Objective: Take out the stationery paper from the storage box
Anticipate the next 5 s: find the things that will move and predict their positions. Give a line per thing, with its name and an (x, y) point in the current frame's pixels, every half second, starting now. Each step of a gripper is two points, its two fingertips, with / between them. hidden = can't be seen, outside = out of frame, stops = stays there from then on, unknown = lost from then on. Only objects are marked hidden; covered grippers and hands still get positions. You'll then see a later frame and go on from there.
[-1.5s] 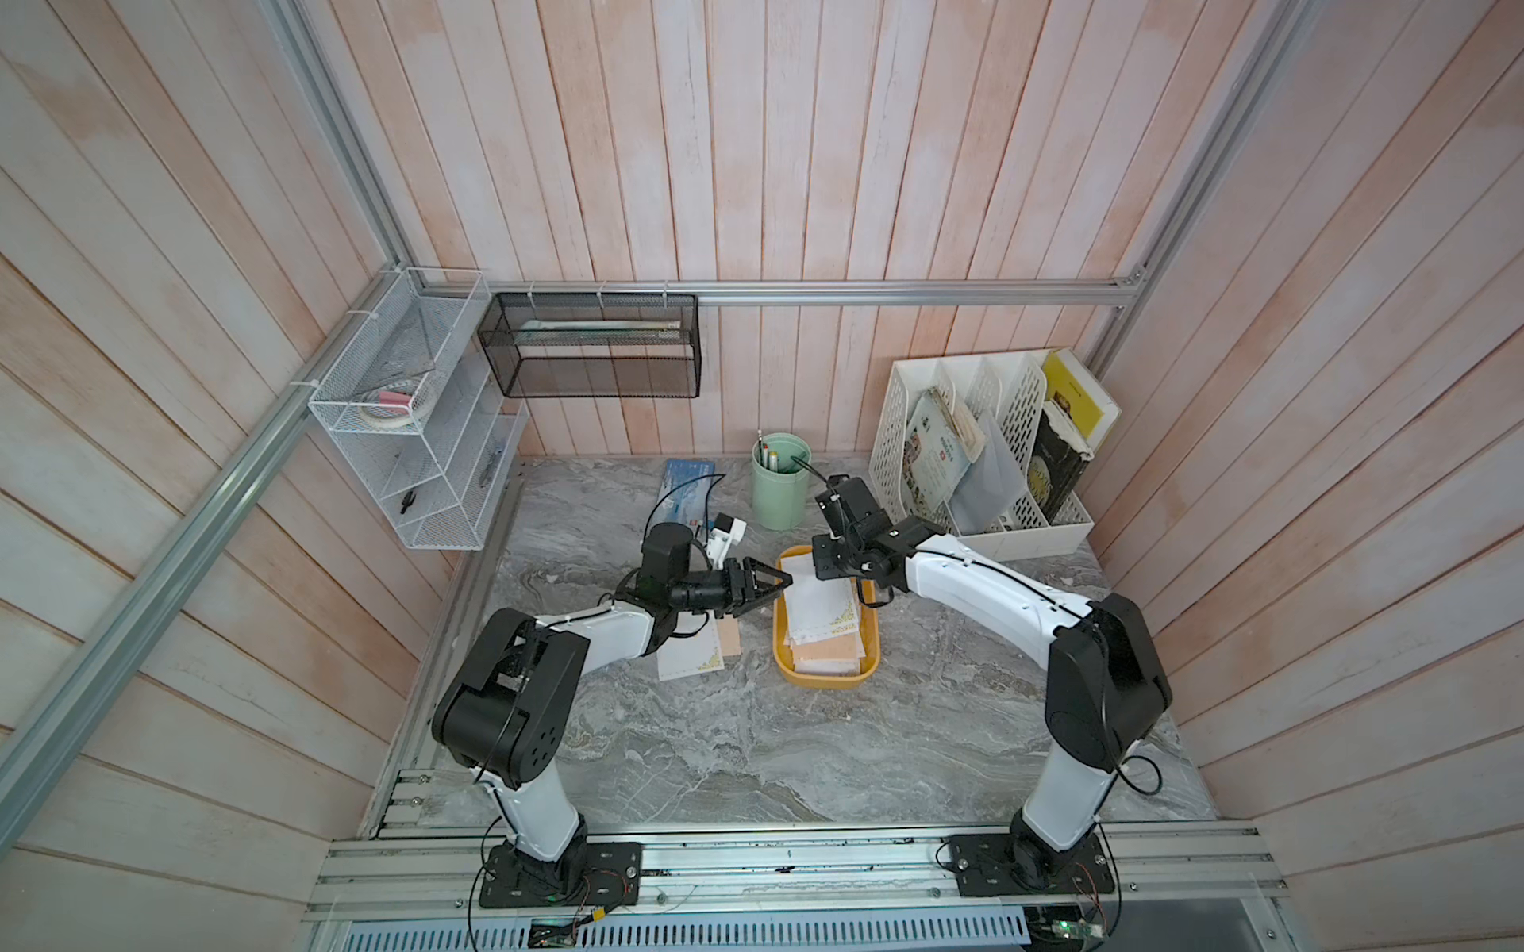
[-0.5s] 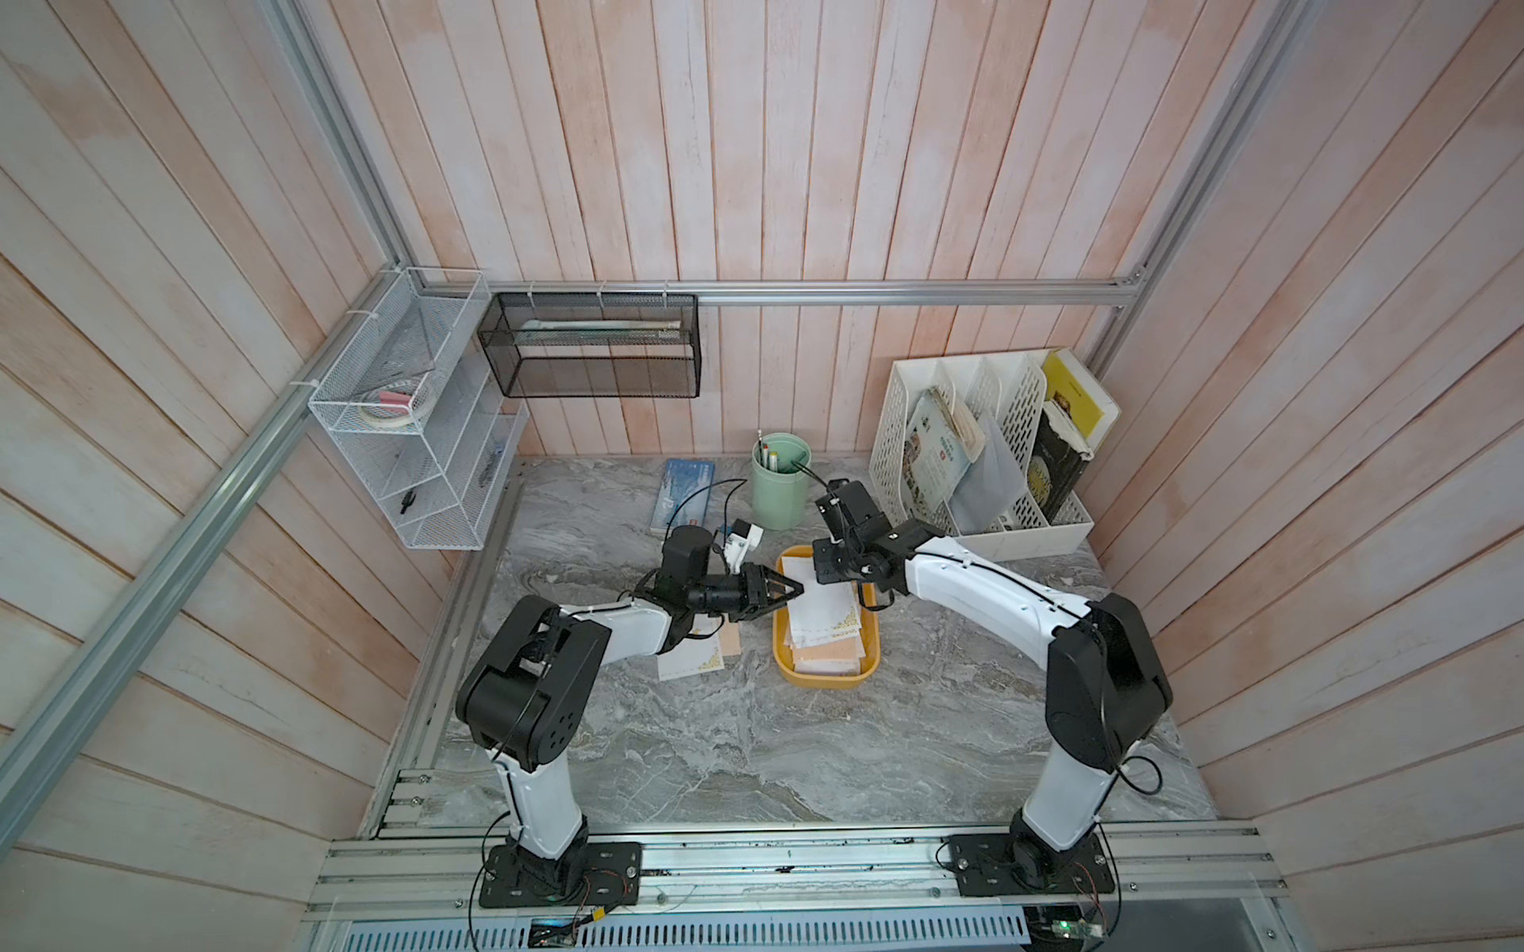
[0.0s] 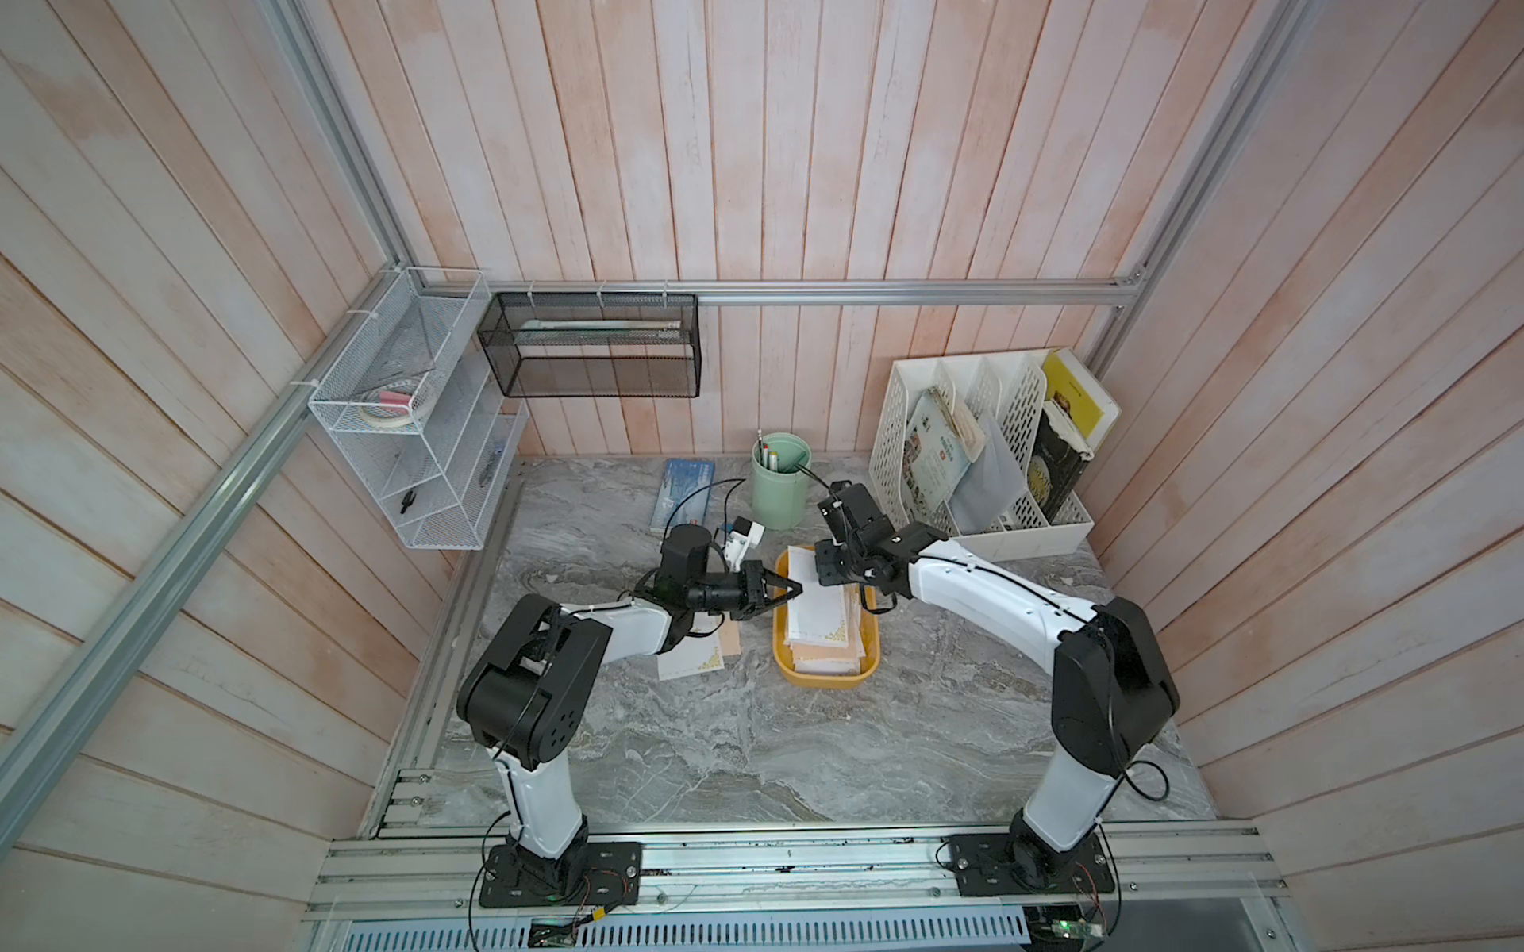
white paper with gold corners: (817, 597) (810, 590) (804, 583) (803, 581) (782, 570) (710, 593) (681, 616) (681, 631) stops
robot's left gripper: (801, 590)/(801, 590) (773, 573)/(773, 573) (777, 575)/(777, 575) (778, 577)/(778, 577) (759, 565)/(759, 565) (696, 591)/(696, 591) (669, 616)/(674, 613) (636, 626)/(657, 614) stops
robot's right gripper: (824, 560)/(844, 558) (847, 548)/(868, 552) (817, 540)/(825, 540) (818, 537)/(819, 537) (824, 534)/(824, 534) (817, 530)/(832, 531) (818, 578)/(843, 575) (829, 582)/(853, 579) (833, 584)/(846, 582) stops

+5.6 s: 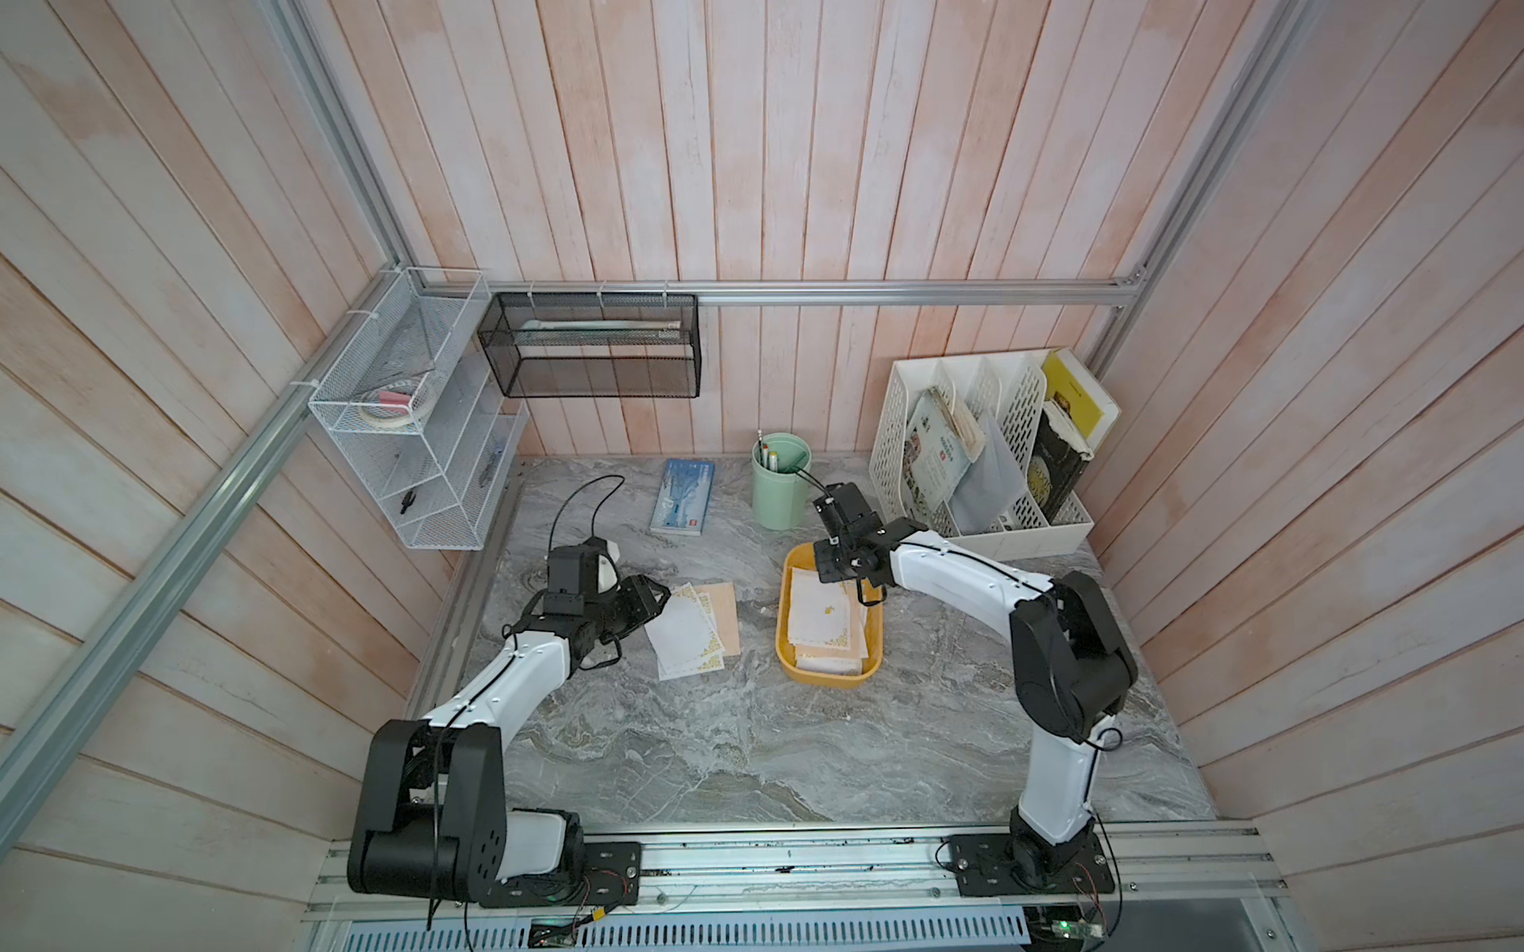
white paper with yellow motif: (822, 609) (822, 609) (822, 609) (822, 607) (825, 604) (812, 583) (776, 569) (745, 578) stops
robot's left gripper: (650, 605)/(669, 593) (650, 607)/(669, 595) (650, 608)/(669, 596) (650, 608)/(669, 596) (664, 601)/(680, 590) (715, 588)/(726, 580) (730, 593)/(742, 586) (737, 587)/(745, 582) (741, 580)/(741, 580) stops
robot's right gripper: (830, 559)/(843, 557) (838, 569)/(851, 567) (833, 582)/(846, 580) (835, 579)/(836, 579) (838, 560)/(838, 560) (822, 537)/(823, 537) (787, 520)/(787, 520) (752, 530)/(752, 530) (756, 546)/(771, 542) (782, 525)/(786, 526) (778, 534)/(775, 536)

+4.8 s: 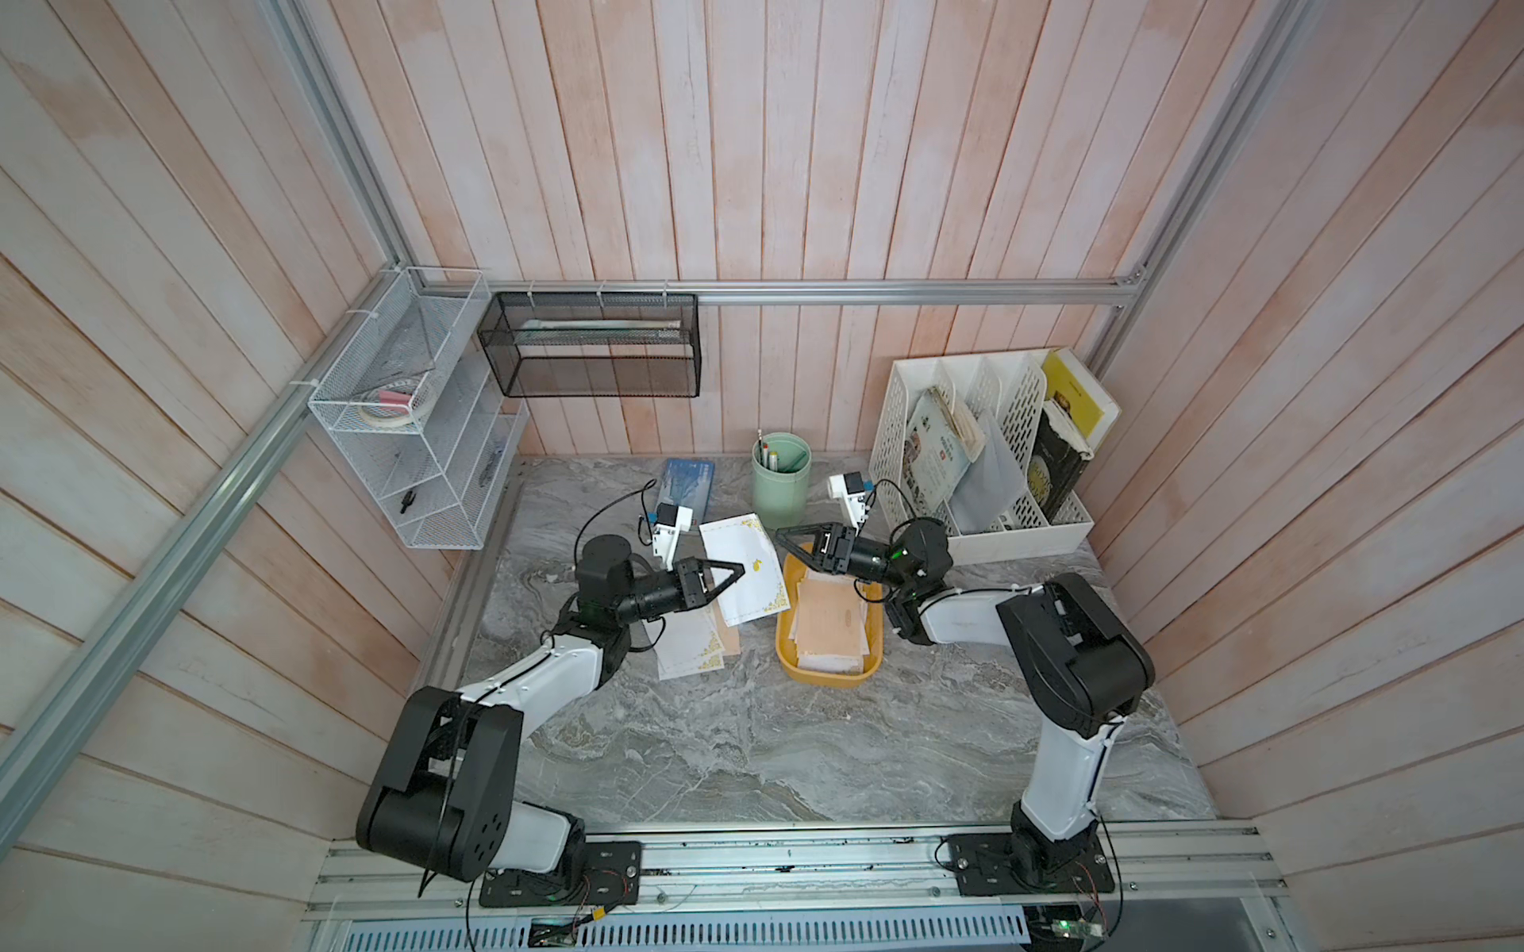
white paper with yellow motif: (745, 571) (745, 571) (745, 569) (745, 571) (748, 574) (746, 575) (745, 576) (710, 572) (681, 607) (677, 626) (679, 630)
robot's left gripper: (743, 570)/(743, 570) (743, 570)/(743, 570) (742, 569)/(742, 569) (741, 572)/(741, 572) (741, 575)/(741, 575) (741, 576)/(741, 576) (741, 577)/(741, 577) (719, 579)/(719, 579) (670, 611)/(670, 611) (642, 638)/(665, 622) (631, 632)/(656, 615)
robot's right gripper: (777, 534)/(775, 537) (765, 528)/(762, 529) (767, 539)/(767, 540) (751, 530)/(749, 532) (764, 523)/(764, 523) (755, 527)/(752, 527) (749, 530)/(749, 530) (772, 522)/(774, 523) (795, 539)/(814, 538) (820, 572)/(843, 570) (827, 581)/(853, 577)

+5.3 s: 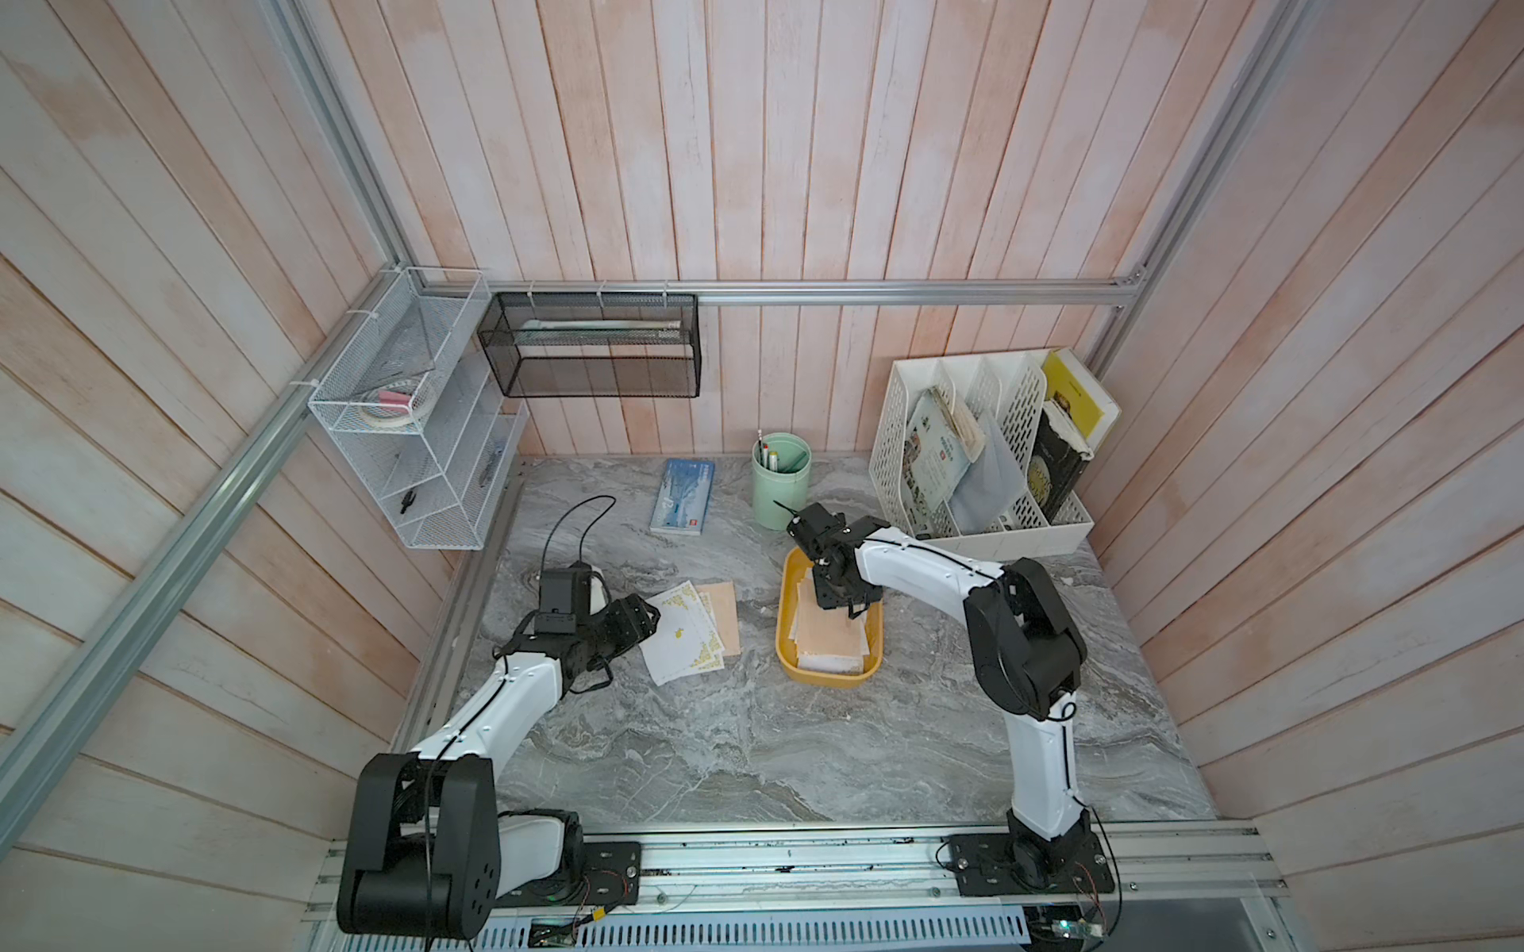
peach stationery paper: (829, 616) (832, 616) (833, 616) (833, 616) (833, 616) (833, 614) (835, 596) (834, 557) (803, 539) (773, 541) (758, 548)
robot's left gripper: (626, 636)/(658, 615) (626, 636)/(658, 615) (626, 636)/(658, 615) (628, 634)/(658, 615) (634, 631)/(654, 617) (637, 628)/(652, 619) (639, 627)/(654, 617) (678, 586)/(693, 572) (723, 569)/(736, 564) (735, 557)/(749, 555) (744, 548)/(746, 548)
robot's right gripper: (837, 595)/(864, 591) (840, 604)/(864, 603) (846, 602)/(864, 602) (851, 605)/(868, 603) (854, 605)/(861, 604) (856, 603)/(856, 603) (856, 580)/(857, 580) (857, 537)/(858, 537) (828, 516)/(829, 516) (803, 517)/(803, 517) (786, 526)/(786, 526)

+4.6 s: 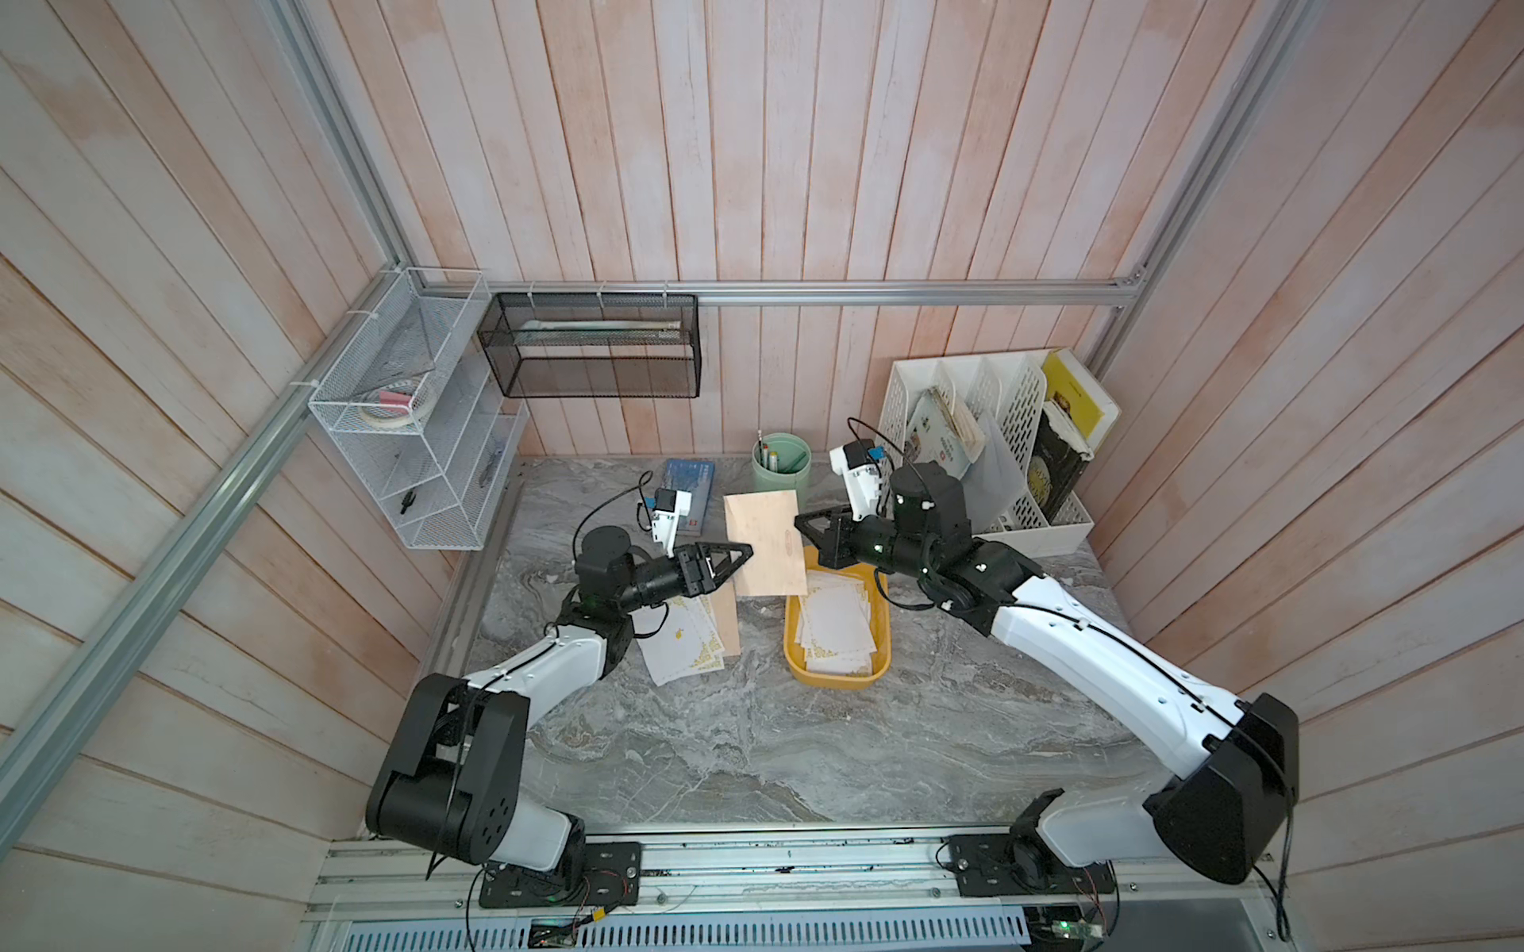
peach stationery paper: (767, 543) (755, 550) (708, 573) (682, 601) (679, 629) (677, 641) stops
white paper with ornate border: (836, 616) (836, 616) (836, 616) (836, 616) (836, 616) (837, 616) (839, 616) (833, 610) (802, 586) (771, 562) (760, 570)
robot's left gripper: (737, 552)/(751, 551) (743, 548)/(744, 548) (708, 560)/(708, 560) (676, 605)/(676, 605) (665, 624)/(679, 616) (636, 637)/(668, 619) (612, 640)/(648, 622) (644, 621)/(675, 604) (704, 584)/(726, 573) (733, 576)/(753, 567) (747, 567)/(747, 567)
robot's right gripper: (796, 520)/(796, 520) (786, 525)/(786, 525) (811, 527)/(826, 525) (827, 576)/(842, 574) (842, 587)/(857, 585) (847, 600)/(860, 598) (852, 599)/(853, 599) (853, 576)/(854, 576) (836, 539)/(836, 539) (789, 527)/(790, 527) (773, 536)/(773, 536)

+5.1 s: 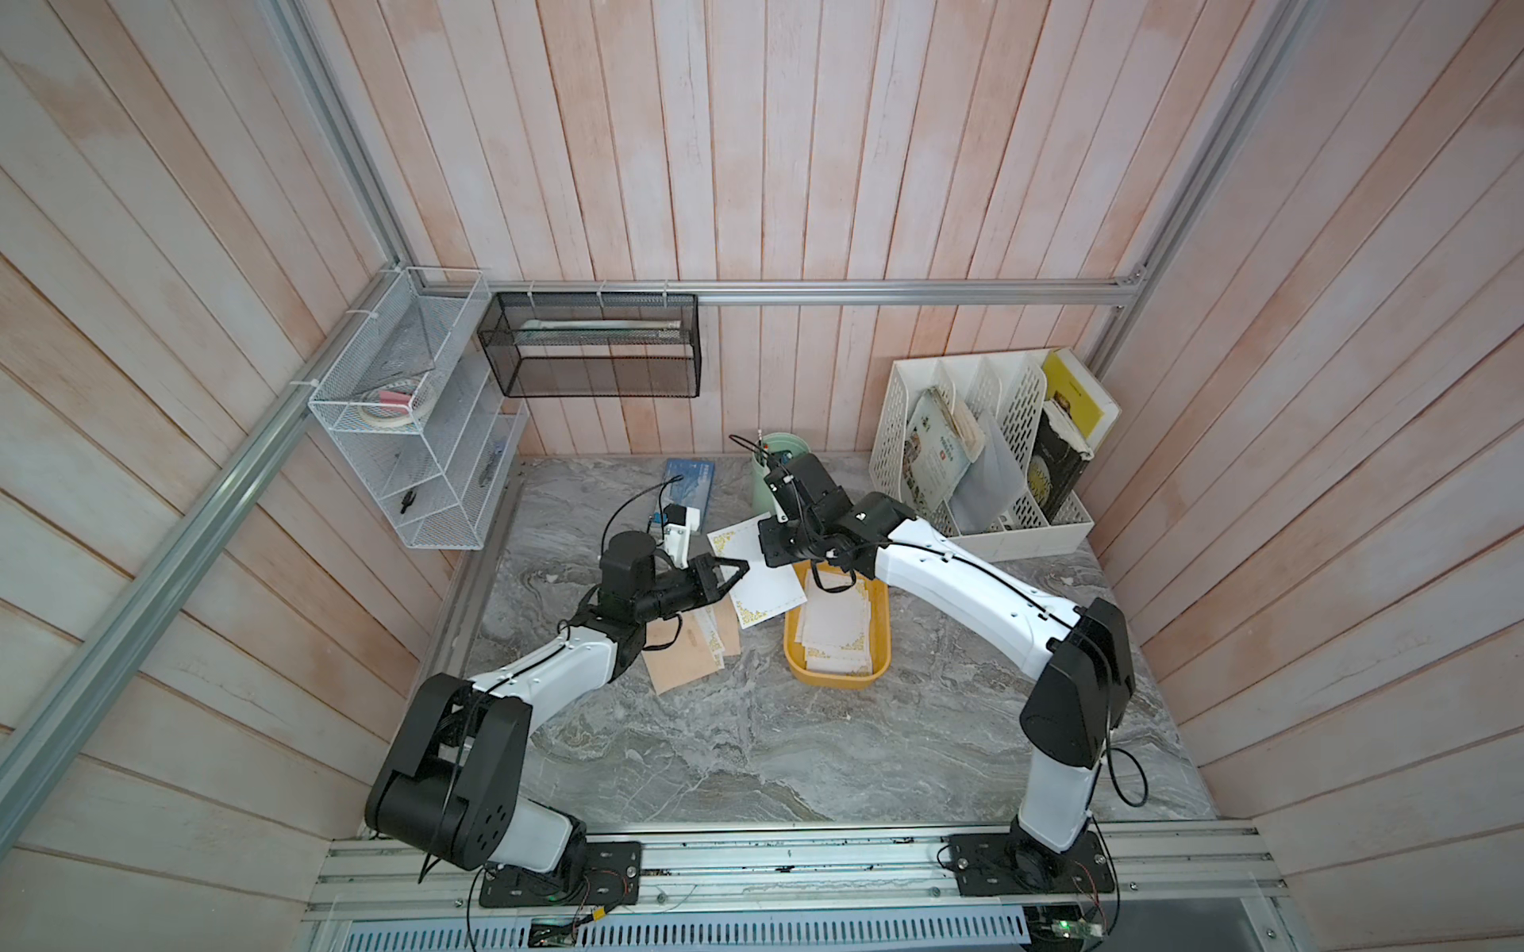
white paper with ornate border: (760, 571) (757, 566) (762, 564) (764, 566) (764, 569) (730, 580) (692, 615) (675, 632) stops
robot's left gripper: (747, 567)/(747, 567) (749, 563)/(749, 563) (754, 561)/(754, 561) (754, 563)/(754, 563) (754, 566)/(754, 566) (711, 568)/(711, 568) (664, 617)/(667, 616) (621, 643)/(658, 626) (603, 642)/(643, 623) stops
robot's right gripper: (772, 536)/(775, 536) (812, 525)/(827, 526) (781, 531)/(788, 530) (771, 536)/(771, 536) (778, 533)/(778, 533) (783, 542)/(792, 541) (820, 554)/(841, 554) (849, 581)/(871, 579) (849, 588)/(871, 585) (850, 587)/(864, 586) (856, 587)/(856, 586)

